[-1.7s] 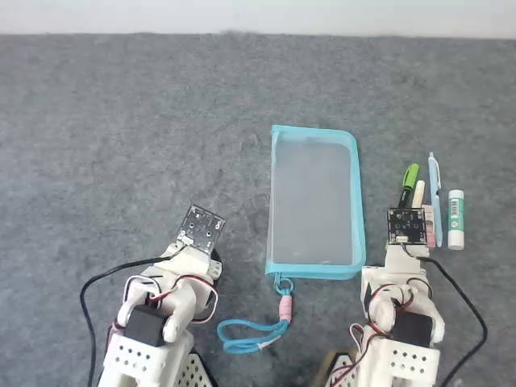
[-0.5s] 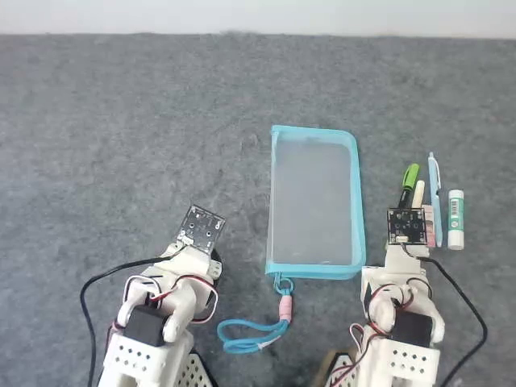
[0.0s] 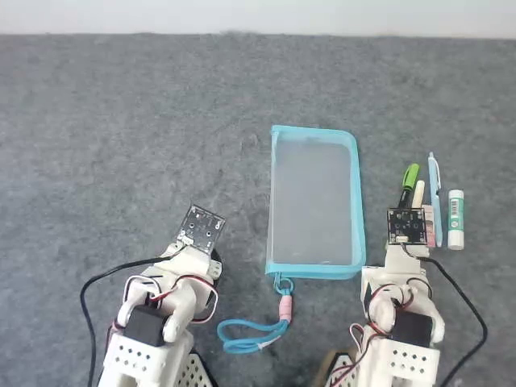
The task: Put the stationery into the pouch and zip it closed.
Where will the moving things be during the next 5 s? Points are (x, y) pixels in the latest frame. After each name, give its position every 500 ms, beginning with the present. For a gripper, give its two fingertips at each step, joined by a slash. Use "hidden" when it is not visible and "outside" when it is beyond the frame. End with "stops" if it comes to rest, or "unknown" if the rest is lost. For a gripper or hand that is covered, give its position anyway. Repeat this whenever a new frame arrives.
right gripper: (393, 252)/(399, 252) (393, 252)/(399, 252) (393, 252)/(399, 252) (393, 252)/(399, 252) (393, 252)/(399, 252) (393, 252)/(399, 252) (393, 252)/(399, 252) (393, 252)/(399, 252) (393, 252)/(399, 252) (386, 247)/(393, 246) (364, 237)/(370, 235)

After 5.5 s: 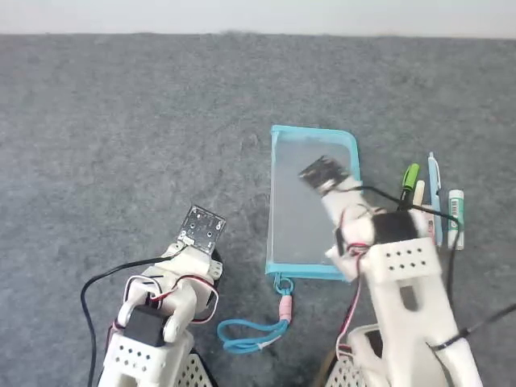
blue mesh zipper pouch: (314, 202) (313, 201) (312, 199) (309, 194) (305, 188) (304, 186) (301, 160) (293, 142) stops
right gripper: (338, 227)/(343, 223) (330, 234)/(336, 231) (323, 241)/(329, 238) (314, 233)/(320, 229) (305, 220)/(311, 217) (304, 224)/(310, 220) (318, 191)/(324, 189) (324, 157)/(331, 155) (305, 168)/(311, 165) (284, 190)/(290, 187) (280, 213)/(287, 209)

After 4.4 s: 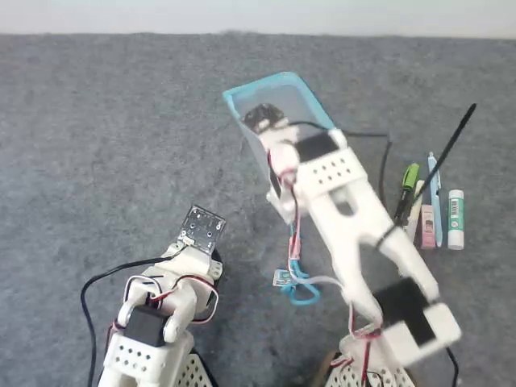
blue mesh zipper pouch: (291, 139) (291, 139) (291, 139) (292, 140) (293, 140) (294, 140) (295, 140) (296, 139) (294, 147) (289, 149) (288, 146)
left gripper: (198, 251)/(204, 253) (198, 251)/(204, 253) (198, 251)/(204, 253) (198, 251)/(204, 253) (198, 251)/(204, 253) (201, 228)/(207, 230) (203, 205)/(209, 207) (205, 181)/(212, 184) (211, 178)/(261, 186) (210, 180)/(265, 189) (204, 183)/(262, 193)
right gripper: (285, 185)/(290, 182) (281, 208)/(287, 204) (287, 222)/(295, 218) (308, 223)/(319, 219) (329, 224)/(343, 220) (329, 222)/(340, 218) (328, 220)/(338, 216) (328, 218)/(335, 214) (319, 209)/(326, 205) (293, 210)/(299, 205) (294, 194)/(301, 190)

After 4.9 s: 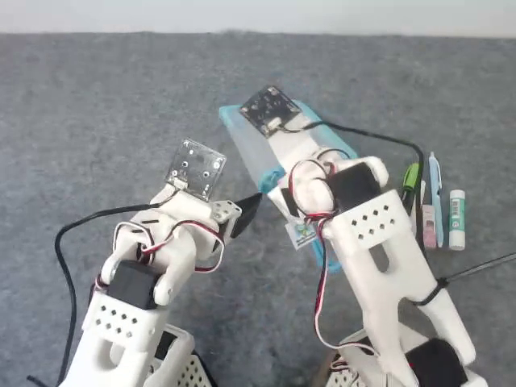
blue mesh zipper pouch: (288, 145) (286, 148) (285, 151) (287, 156) (289, 161) (286, 157) (284, 153) (301, 158) (288, 151) stops
left gripper: (203, 182)/(262, 193) (207, 184)/(263, 195) (210, 185)/(264, 197) (213, 191)/(273, 207) (216, 196)/(283, 218) (207, 189)/(274, 204) (198, 182)/(264, 189) (196, 181)/(258, 189) (202, 191)/(277, 211) (203, 185)/(276, 201) (204, 180)/(275, 191)
right gripper: (293, 192)/(301, 187) (295, 204)/(302, 200) (296, 217)/(302, 212) (303, 213)/(310, 208) (310, 210)/(317, 205) (312, 215)/(319, 210) (315, 220)/(322, 215) (339, 220)/(346, 216) (310, 198)/(317, 193) (314, 209)/(320, 204) (317, 221)/(324, 216)

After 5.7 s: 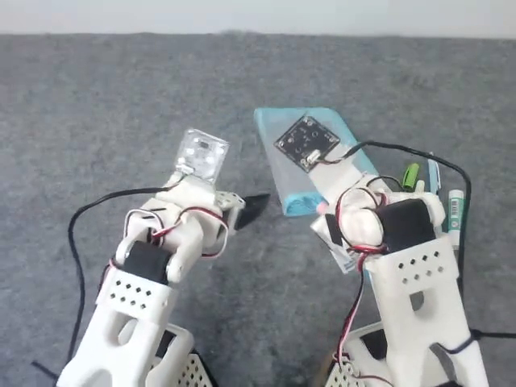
blue mesh zipper pouch: (314, 159) (310, 156) (311, 162) (311, 159) (332, 171) (353, 184) (345, 185) (324, 179) (326, 184) (325, 192) (302, 180)
left gripper: (205, 184)/(270, 193) (202, 183)/(280, 199) (204, 183)/(280, 199) (210, 181)/(286, 194) (208, 177)/(278, 186) (203, 173)/(267, 178) (194, 174)/(259, 178) (193, 181)/(257, 188) (195, 181)/(256, 188) (202, 184)/(238, 190) (212, 182)/(226, 184)
right gripper: (334, 215)/(340, 210) (310, 223)/(317, 218) (313, 227)/(320, 222) (314, 227)/(320, 223) (326, 225)/(332, 220) (333, 220)/(339, 215) (307, 210)/(313, 205) (290, 204)/(296, 198) (296, 222)/(301, 216) (283, 239)/(288, 232) (296, 237)/(301, 231)

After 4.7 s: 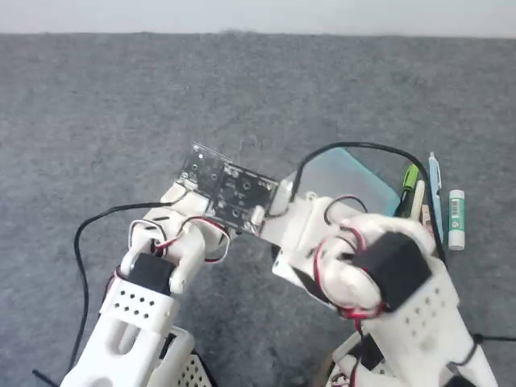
blue mesh zipper pouch: (324, 196) (288, 170) (273, 165) (258, 160) (246, 156) (246, 157) (246, 158) (246, 158) (246, 158) (253, 157) (263, 158)
green and white glue stick: (456, 219) (456, 219) hidden hidden hidden hidden hidden (456, 219) (456, 218) (453, 196) (367, 190)
left gripper: (206, 185)/(229, 190) (215, 179)/(223, 180) (204, 176)/(212, 176) (193, 172)/(200, 172) (185, 170)/(190, 170) (185, 171)/(190, 171) (185, 173)/(190, 173) (185, 174)/(190, 174) (185, 174)/(190, 174) (193, 178)/(199, 178) (205, 178)/(210, 178)
right gripper: (280, 244)/(284, 238) (307, 232)/(312, 226) (325, 220)/(338, 212) (343, 207)/(364, 199) (370, 197)/(398, 188) (421, 200)/(451, 197) (443, 214)/(469, 214) (445, 223)/(469, 222) (447, 221)/(466, 219) (446, 200)/(463, 198) (362, 198)/(376, 188)

